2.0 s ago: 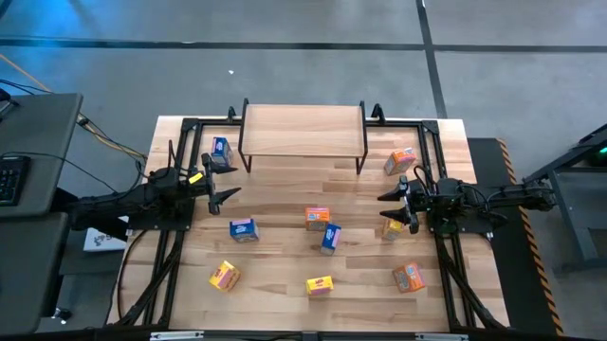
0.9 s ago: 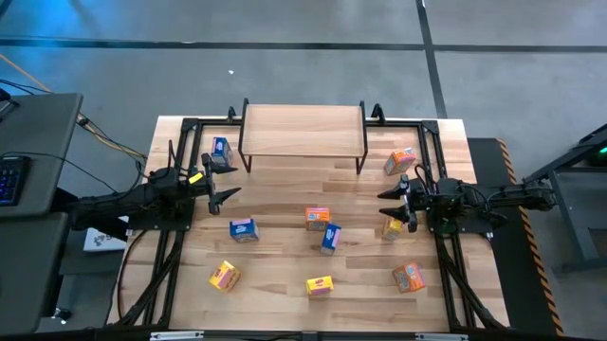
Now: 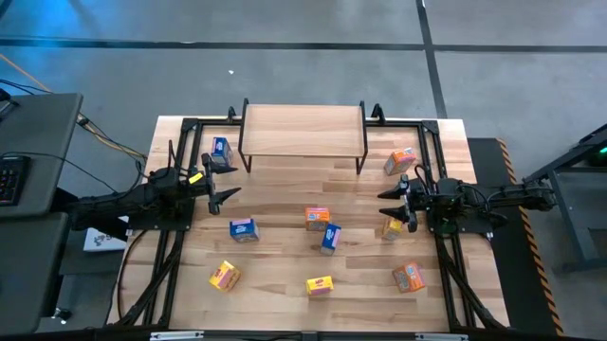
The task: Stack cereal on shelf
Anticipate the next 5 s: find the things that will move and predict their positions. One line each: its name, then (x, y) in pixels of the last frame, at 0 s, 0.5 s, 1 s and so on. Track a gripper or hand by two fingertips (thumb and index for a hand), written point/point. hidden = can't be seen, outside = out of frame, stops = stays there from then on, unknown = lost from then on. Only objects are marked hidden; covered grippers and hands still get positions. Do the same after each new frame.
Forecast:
robot's right gripper: (378, 210)/(377, 197) (379, 211)/(377, 196) (381, 215)/(377, 192) (389, 206)/(382, 185) (400, 197)/(392, 172) (372, 203)/(368, 177) (353, 218)/(345, 190) (342, 228)/(330, 201) (336, 239)/(322, 214) (337, 251)/(322, 228) (339, 257)/(322, 237)

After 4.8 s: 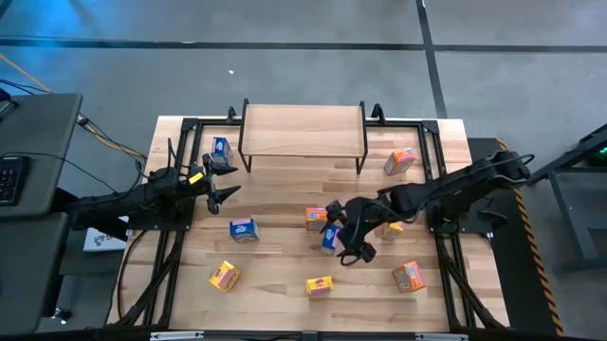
robot's right gripper: (337, 256)/(321, 234) (339, 248)/(322, 230) (341, 252)/(323, 234) (338, 250)/(320, 233) (341, 250)/(323, 233) (339, 248)/(321, 232) (337, 243)/(323, 231) (338, 247)/(326, 237) (338, 246)/(328, 238) (342, 248)/(334, 240) (341, 242)/(335, 231)

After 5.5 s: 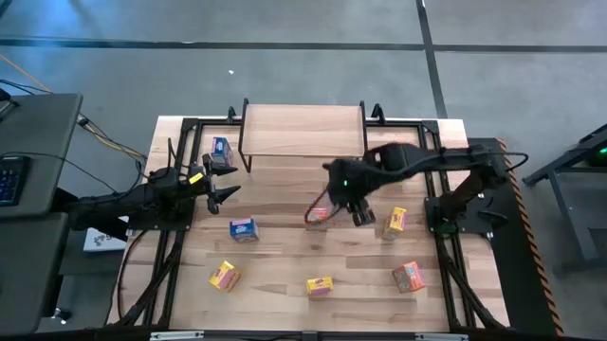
blue cereal box: hidden (342, 148) (344, 122) (345, 102) (346, 105) stops
human hand: outside outside outside (389, 331)/(401, 316) (387, 330)/(398, 314) (384, 329)/(396, 313) (382, 327)/(394, 311) (383, 322)/(395, 305) (385, 320)/(397, 303) (389, 320)/(401, 303) outside
robot's right gripper: (341, 204)/(337, 193) (344, 149)/(343, 138) (349, 109)/(349, 97) (347, 107)/(347, 97) (349, 112)/(349, 102) (347, 115)/(347, 105) (346, 115)/(346, 105) (345, 114)/(345, 99) (344, 106)/(345, 90) (348, 93)/(350, 77) (365, 101)/(368, 84)

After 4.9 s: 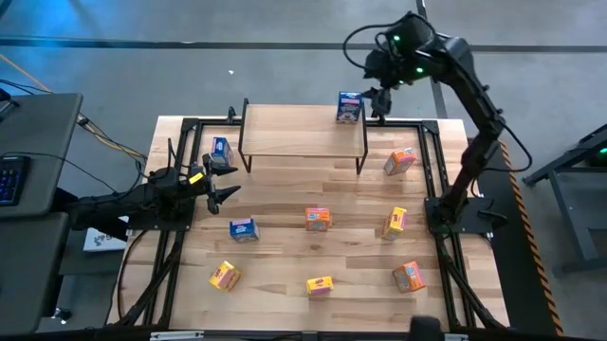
robot's left gripper: (238, 170)/(241, 186) (238, 170)/(241, 186) (238, 170)/(241, 187) (238, 170)/(241, 187) (238, 170)/(241, 186) (238, 169)/(241, 186) (237, 168)/(240, 184) (235, 165)/(236, 181) (232, 162)/(233, 179) (245, 155)/(247, 173) (271, 157)/(272, 175)
robot's right gripper: (361, 97)/(364, 81) (372, 117)/(378, 100) (374, 148)/(380, 132) (371, 179)/(375, 165) (368, 196)/(371, 181) (376, 200)/(379, 185) (382, 201)/(383, 184) stops

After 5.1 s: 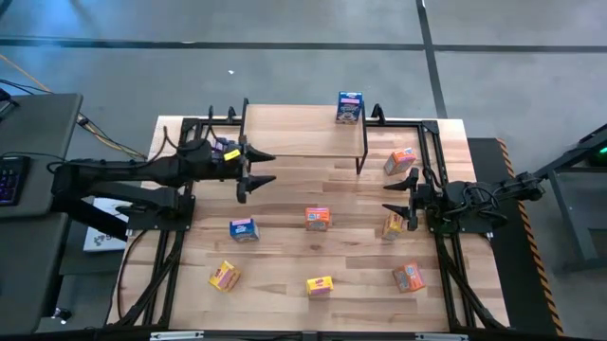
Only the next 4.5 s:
orange cereal box: (318, 219) (318, 219) (318, 219) (318, 219) (318, 219) (318, 219) (318, 219) (318, 218) (318, 217) (311, 193)
robot's left gripper: (276, 159)/(277, 177) (296, 173)/(296, 191) (313, 184)/(314, 201) (319, 196)/(319, 214) (314, 200)/(315, 219) (316, 205)/(317, 223) (315, 207)/(317, 224) (315, 209)/(316, 221) (315, 210)/(316, 219) (309, 185)/(309, 195)

